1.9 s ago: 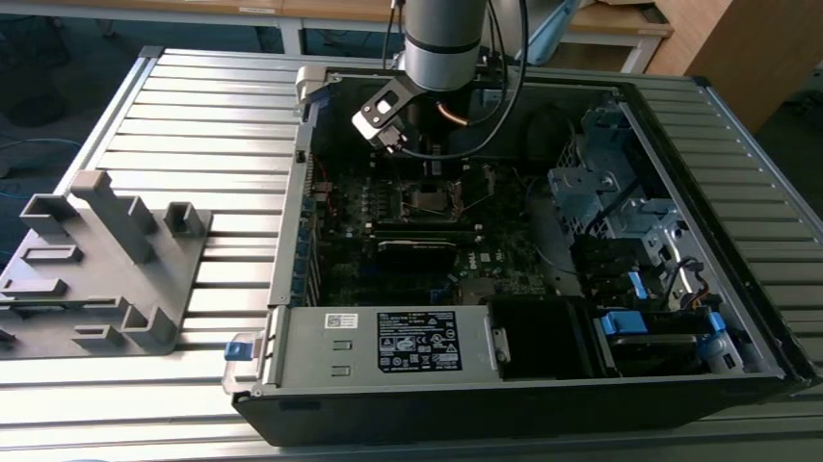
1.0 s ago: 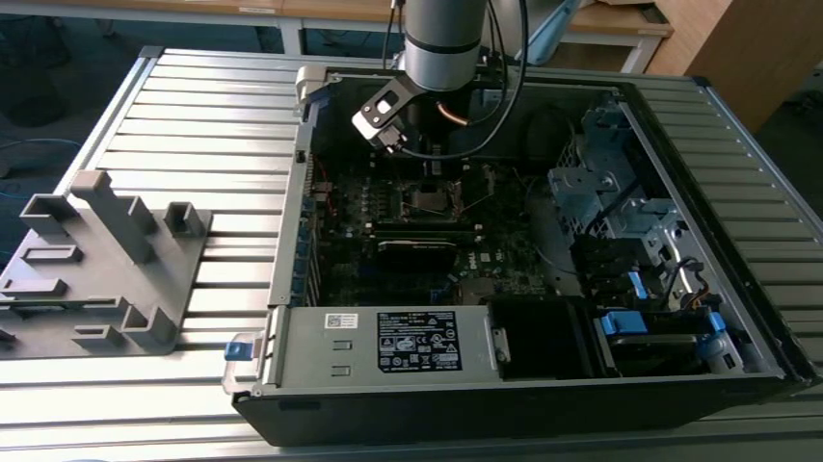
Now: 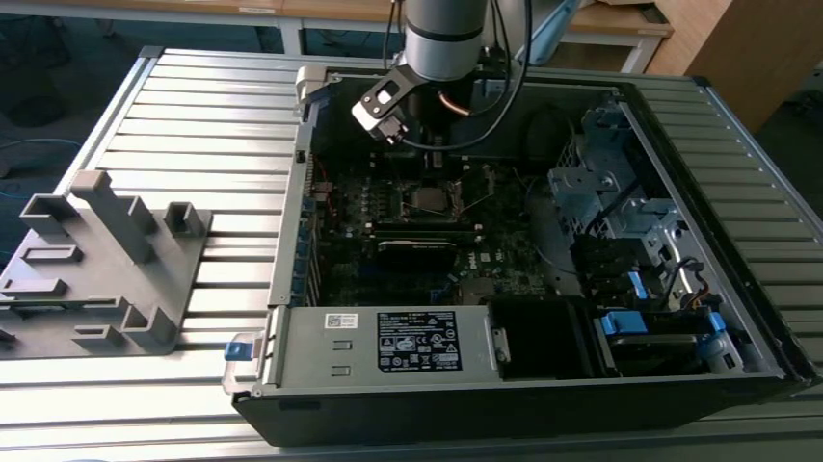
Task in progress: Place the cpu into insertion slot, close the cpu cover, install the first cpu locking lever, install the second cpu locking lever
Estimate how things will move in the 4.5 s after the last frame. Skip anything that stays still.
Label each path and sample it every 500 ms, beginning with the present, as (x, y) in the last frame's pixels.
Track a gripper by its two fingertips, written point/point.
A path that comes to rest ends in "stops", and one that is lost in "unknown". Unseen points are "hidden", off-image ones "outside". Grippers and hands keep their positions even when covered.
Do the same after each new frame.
gripper: (433, 187)/(433, 187) (433, 182)/(433, 182) (434, 177)/(434, 176) (434, 174)/(434, 173) (435, 173)/(435, 173) (436, 173)/(436, 173) (440, 173)/(440, 173) (446, 173)/(446, 173) (452, 173)/(452, 173) (459, 173)/(459, 173)

